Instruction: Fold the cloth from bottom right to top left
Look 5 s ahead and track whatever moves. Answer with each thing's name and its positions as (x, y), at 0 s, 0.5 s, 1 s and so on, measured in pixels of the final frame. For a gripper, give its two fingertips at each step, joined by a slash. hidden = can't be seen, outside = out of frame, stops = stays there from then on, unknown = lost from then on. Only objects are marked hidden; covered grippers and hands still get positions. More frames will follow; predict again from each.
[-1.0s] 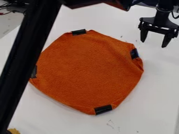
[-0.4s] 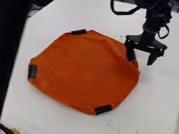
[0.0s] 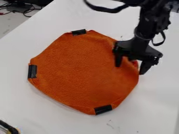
orange cloth with black tape: (85, 71) (85, 71) (85, 71) (85, 71) (85, 71) (92, 77) (91, 69) (93, 64) stops
black robot gripper: (117, 67)/(141, 75) (109, 93)/(134, 98) (103, 110)/(128, 115) (103, 114)/(121, 118) (105, 114)/(111, 116) (118, 111)/(123, 111) (124, 77)/(128, 78) (110, 52)/(115, 52) (103, 53)/(111, 55) (103, 50)/(119, 55) (103, 48)/(124, 55)

